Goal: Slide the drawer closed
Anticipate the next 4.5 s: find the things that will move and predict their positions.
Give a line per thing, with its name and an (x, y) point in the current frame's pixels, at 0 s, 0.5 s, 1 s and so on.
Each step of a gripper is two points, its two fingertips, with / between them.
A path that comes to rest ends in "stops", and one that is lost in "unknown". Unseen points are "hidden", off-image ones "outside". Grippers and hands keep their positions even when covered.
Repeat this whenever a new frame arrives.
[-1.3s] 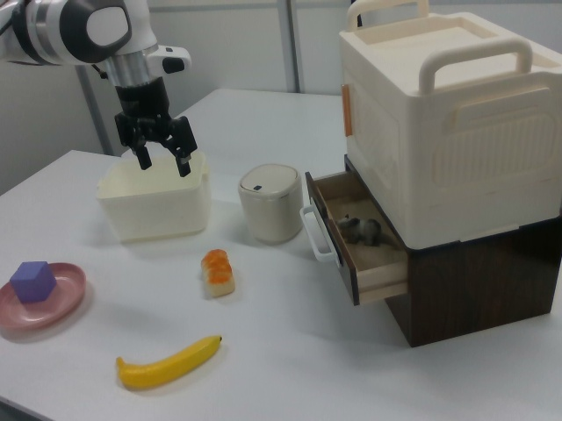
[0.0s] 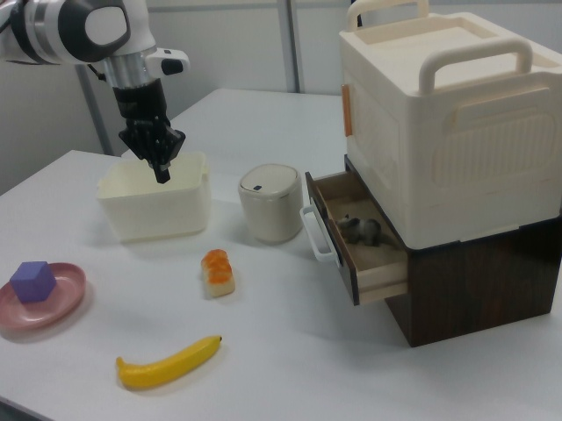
dark wooden drawer with white handle: (369, 232) (369, 232) (379, 230) (396, 227) (413, 223) stops
gripper: (165, 181)/(165, 181) (216, 197)/(216, 197) (264, 235)/(264, 235) (308, 253)/(308, 252) (358, 250)/(358, 250) (361, 249)/(361, 249) (308, 218)/(307, 218) (227, 190)/(226, 190) (190, 180)/(183, 178) (190, 183)/(157, 176)

